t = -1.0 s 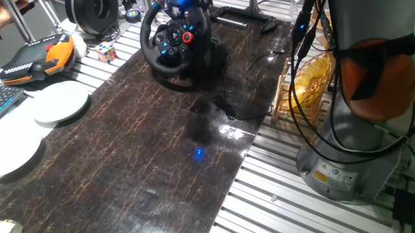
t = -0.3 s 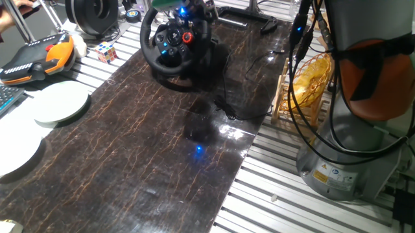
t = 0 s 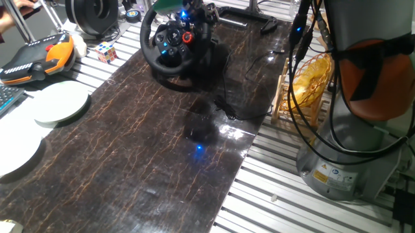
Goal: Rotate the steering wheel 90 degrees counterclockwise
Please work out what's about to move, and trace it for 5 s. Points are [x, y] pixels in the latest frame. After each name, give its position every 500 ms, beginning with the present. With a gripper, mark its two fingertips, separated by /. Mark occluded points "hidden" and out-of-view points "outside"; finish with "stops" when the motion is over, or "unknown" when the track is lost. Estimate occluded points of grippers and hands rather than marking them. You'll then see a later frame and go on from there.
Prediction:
robot gripper: [193, 32]/[213, 32] [196, 34]/[214, 35] [201, 36]/[210, 36] [201, 32]/[210, 32] [202, 28]/[210, 28] [202, 25]/[210, 25] [201, 21]/[208, 21] [199, 17]/[207, 17] [197, 15]/[205, 15] [195, 13]/[203, 12] [195, 12]/[203, 11]

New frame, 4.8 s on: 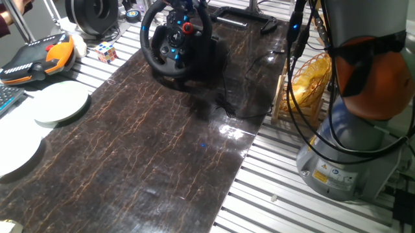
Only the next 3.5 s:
robot gripper: [195, 12]/[203, 12] [196, 12]/[204, 11] [197, 9]/[205, 9] [193, 8]/[208, 7] [186, 8]/[203, 7] [181, 10]/[199, 9] [178, 12]/[196, 11] [178, 12]/[196, 11]

